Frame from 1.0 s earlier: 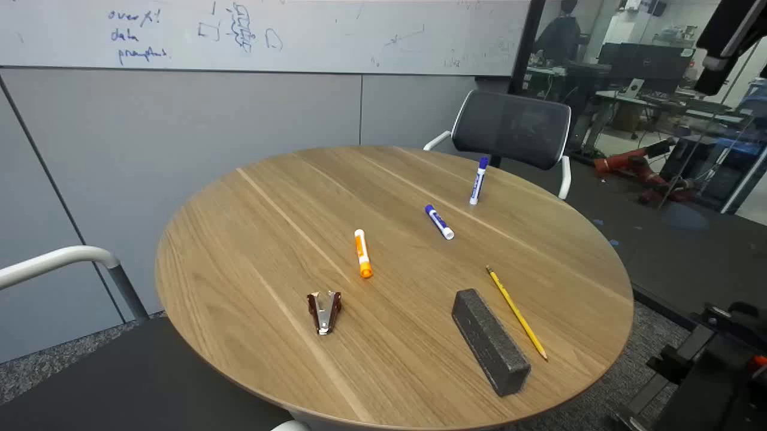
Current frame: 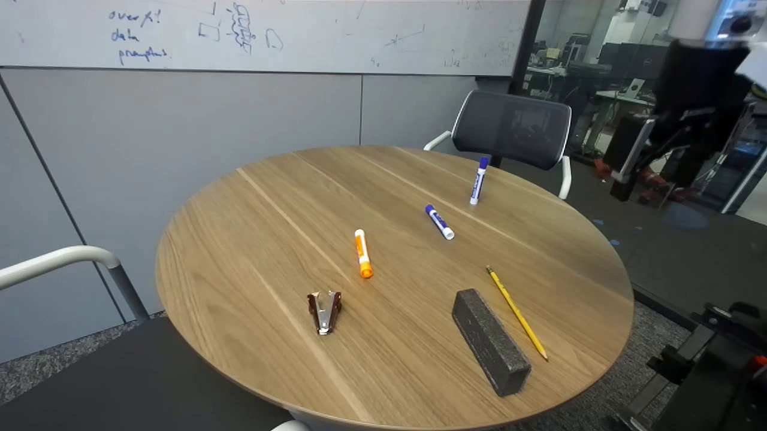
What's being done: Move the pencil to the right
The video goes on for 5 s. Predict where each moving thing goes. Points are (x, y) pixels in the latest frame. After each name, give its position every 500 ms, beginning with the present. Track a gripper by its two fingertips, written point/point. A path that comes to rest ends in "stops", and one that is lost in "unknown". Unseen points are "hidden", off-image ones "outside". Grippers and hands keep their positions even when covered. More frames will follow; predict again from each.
yellow pencil: (516, 312) (516, 312) (516, 312) (516, 312) (518, 310) (536, 248) (580, 162) (572, 169) (558, 202) (556, 210) (554, 218)
gripper: (678, 184)/(621, 197) (592, 232)/(540, 242) (547, 263)/(498, 271) (522, 288)/(490, 294) (506, 290)/(501, 290) (513, 242)/(509, 242) (574, 150)/(570, 150) (569, 159)/(565, 159) (559, 193)/(555, 193) (558, 212)/(550, 212) (569, 203)/(539, 204)

